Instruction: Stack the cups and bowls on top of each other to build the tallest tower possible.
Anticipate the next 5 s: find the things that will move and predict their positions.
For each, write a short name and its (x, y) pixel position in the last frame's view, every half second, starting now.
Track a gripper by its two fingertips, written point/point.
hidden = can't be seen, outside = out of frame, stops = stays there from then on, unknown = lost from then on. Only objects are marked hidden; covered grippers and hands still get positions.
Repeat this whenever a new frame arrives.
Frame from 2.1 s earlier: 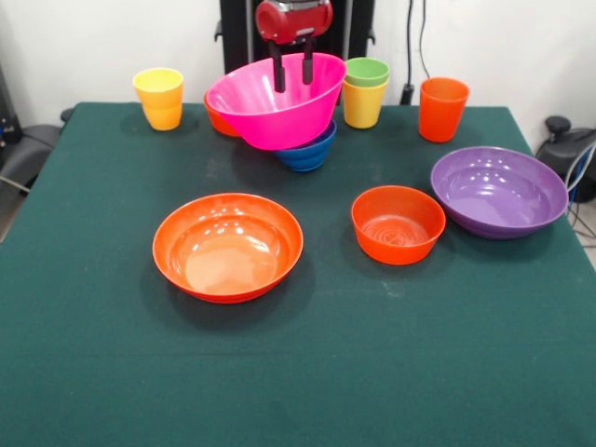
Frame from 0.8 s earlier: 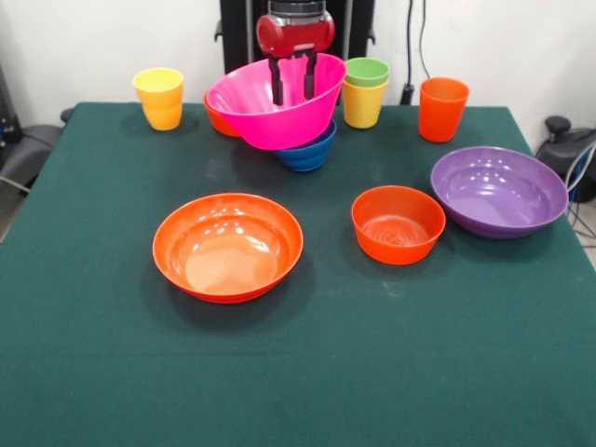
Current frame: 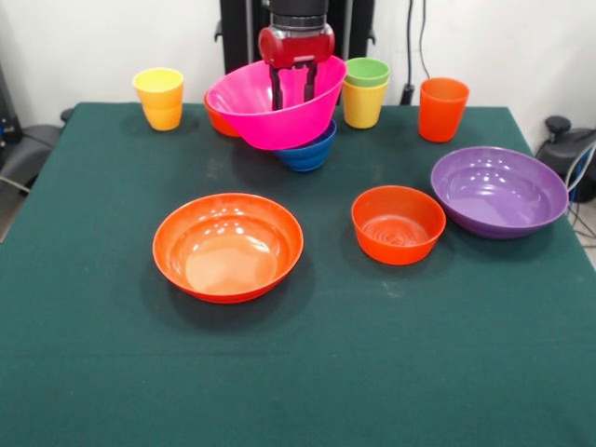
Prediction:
large pink bowl: (278, 101) (278, 101) (285, 100) (290, 97) (290, 96) (293, 95) stops
gripper: (305, 107)/(282, 111) (309, 114)/(286, 117) (323, 121)/(299, 125) (324, 120)/(301, 125) (323, 119)/(301, 124) (326, 122)/(303, 127) (329, 125)/(305, 129) (329, 125)/(305, 130) (324, 123)/(299, 126) (315, 114)/(290, 117) (318, 113)/(292, 115)

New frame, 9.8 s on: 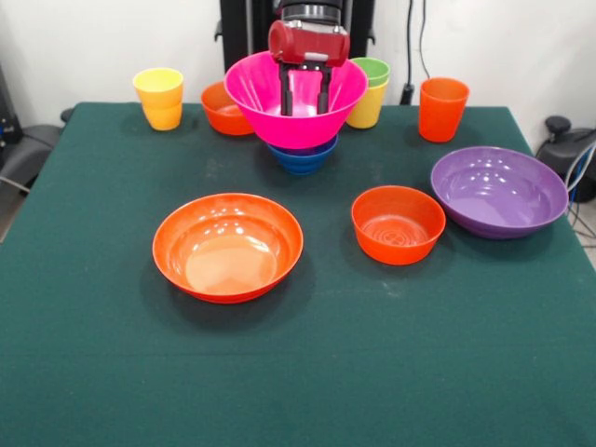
gripper: (319, 118)/(292, 116) (317, 122)/(291, 121) (315, 125)/(289, 123) (316, 125)/(290, 123) (319, 124)/(293, 122) (329, 125)/(302, 124) (325, 127)/(298, 125) (327, 127)/(301, 125) (335, 121)/(310, 121) (335, 107)/(313, 108) (330, 90)/(309, 93)

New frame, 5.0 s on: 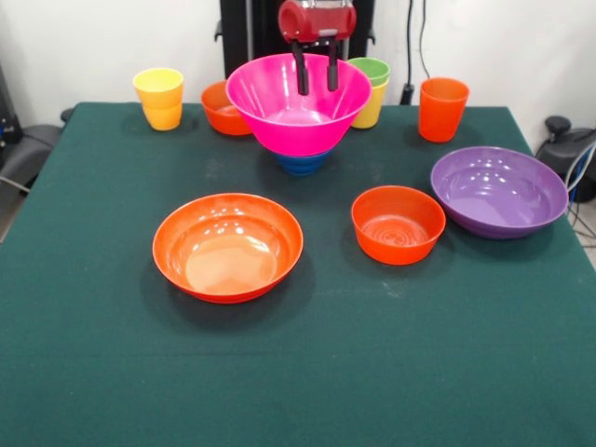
gripper: (330, 90)/(309, 93) (333, 77)/(312, 81) (314, 56)/(293, 60) (281, 35)/(258, 39) (263, 25)/(239, 28) (258, 28)/(235, 33) (250, 43)/(228, 50) (247, 73)/(223, 82) (248, 103)/(224, 114) (245, 123)/(222, 136) (240, 126)/(217, 138)

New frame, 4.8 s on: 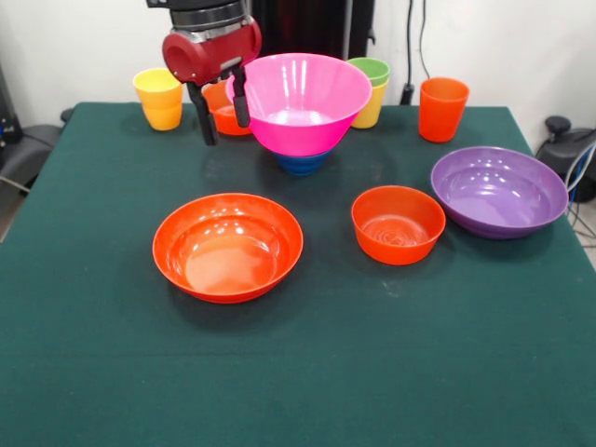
gripper: (240, 125)/(217, 138) (242, 133)/(217, 145) (254, 149)/(227, 157) (274, 147)/(250, 156) (274, 155)/(249, 161) (272, 169)/(246, 175) (278, 173)/(250, 179) (286, 179)/(255, 184) (294, 184)/(264, 190) (299, 191)/(269, 197) (305, 207)/(274, 212)

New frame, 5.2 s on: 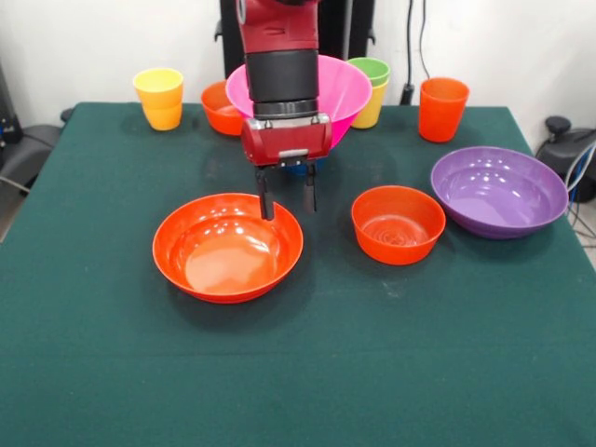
wide shallow orange bowl: (227, 248) (227, 248) (231, 245) (233, 245) (233, 246) (233, 246) (233, 246) (231, 242) (229, 240) (229, 239) (229, 218)
gripper: (305, 212)/(273, 217) (299, 214)/(269, 218) (291, 209)/(262, 214) (290, 210)/(262, 214) (290, 209)/(261, 214) (290, 209)/(261, 214) (290, 209)/(261, 214) (277, 211)/(272, 211) (275, 210)/(274, 210) (275, 210)/(274, 210) (282, 196)/(282, 196)

